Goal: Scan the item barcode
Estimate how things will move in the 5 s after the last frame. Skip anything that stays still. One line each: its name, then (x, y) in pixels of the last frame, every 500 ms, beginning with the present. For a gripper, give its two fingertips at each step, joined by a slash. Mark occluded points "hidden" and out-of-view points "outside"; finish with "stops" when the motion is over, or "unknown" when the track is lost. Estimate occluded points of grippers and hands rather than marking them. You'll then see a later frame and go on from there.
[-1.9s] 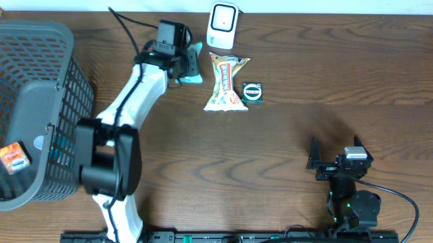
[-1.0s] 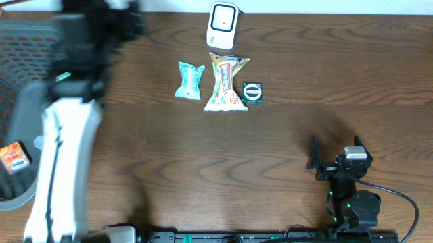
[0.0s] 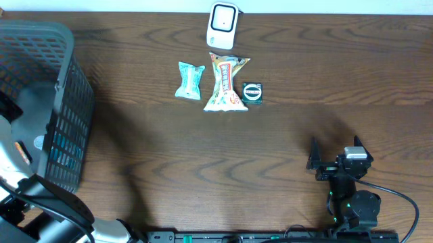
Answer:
blue mouthwash bottle: (54, 144) (54, 144) (54, 144) (54, 144) (52, 153) stops
robot's left gripper: outside/(5, 116) (1, 154)/(27, 138) (3, 160)/(29, 145) outside/(19, 142) (3, 161)/(25, 144) (10, 153)/(29, 138) (0, 131)/(21, 113) (11, 128)/(24, 107) (20, 163)/(27, 129) (28, 175)/(35, 138) (12, 164)/(25, 126)

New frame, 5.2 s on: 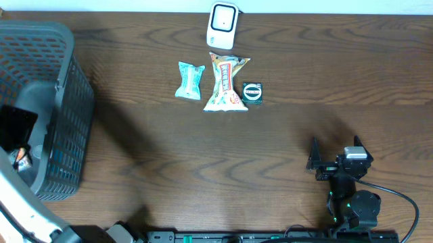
blue mouthwash bottle: (52, 153) (52, 153) (52, 153) (52, 153) (52, 153) (52, 153) (52, 153) (52, 153) (51, 153) (37, 133) (68, 98)
robot's left gripper: (17, 159)/(32, 120) (39, 159)/(47, 121) (41, 164)/(48, 132) (42, 161)/(48, 137) (45, 160)/(49, 143) (38, 163)/(46, 132) (39, 165)/(46, 137) (42, 163)/(48, 143) (43, 158)/(46, 147) (36, 149)/(38, 139) outside/(0, 101)

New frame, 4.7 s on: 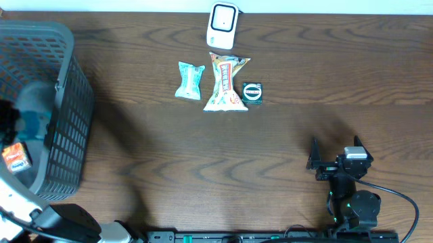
blue mouthwash bottle: (31, 126) (93, 80) (156, 34) (212, 20) (259, 52) (273, 70) (277, 81) (275, 85) stops
robot's left gripper: (16, 130)/(18, 119) outside (73, 32)/(76, 22) (215, 18)/(221, 12) (253, 46)/(262, 44) (263, 67)/(272, 68) (272, 69)/(283, 71) (272, 67)/(284, 70) (270, 62)/(292, 66) (240, 20)/(274, 21) (19, 46)/(49, 18)

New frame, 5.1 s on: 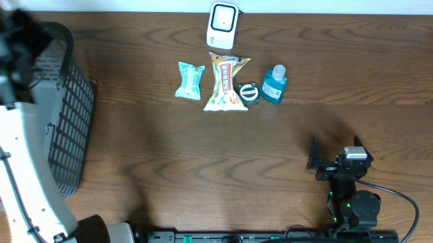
small orange pack: hidden hidden hidden hidden hidden hidden hidden (107, 42) (166, 71) (165, 89) (166, 96)
robot's left gripper: outside/(29, 30) outside/(11, 100) outside/(30, 130) (7, 154)/(39, 140) (13, 160)/(34, 150) (21, 151)/(22, 150) outside (137, 36)/(139, 36) (158, 78)/(160, 78) (165, 81)/(171, 82) (156, 77)/(181, 79)

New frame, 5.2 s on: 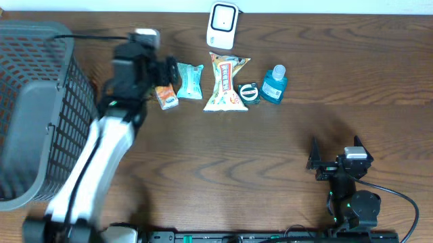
robot's left gripper: (138, 50)/(171, 51) (80, 59)/(121, 50) (66, 95)/(101, 76) (68, 97)/(102, 78) (75, 113)/(108, 94) (76, 124)/(109, 104) stops
robot's right gripper: (314, 138)/(352, 137) (314, 138)/(352, 137) (311, 138)/(348, 135) (318, 135)/(357, 126) (366, 140)/(418, 137) (339, 76)/(394, 64) (303, 75)/(341, 57) (292, 81)/(324, 65) (294, 79)/(326, 72) (296, 69)/(328, 62) (295, 68)/(328, 59)

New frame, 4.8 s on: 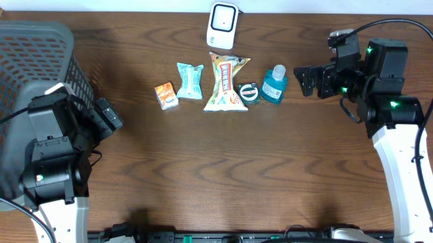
blue mouthwash bottle: (274, 85) (274, 85) (274, 85) (274, 85) (274, 85) (274, 85) (273, 85) (278, 83) (302, 81) (291, 74) (273, 65)
robot's right gripper: (295, 70)/(328, 62) (294, 60)/(327, 49) (280, 63)/(308, 43) (265, 73)/(287, 53) (263, 83)/(283, 63) (264, 87)/(279, 73) (268, 85)/(275, 78) (275, 76)/(281, 72) (298, 74)/(306, 71) (291, 73)/(299, 71) (273, 56)/(280, 55)

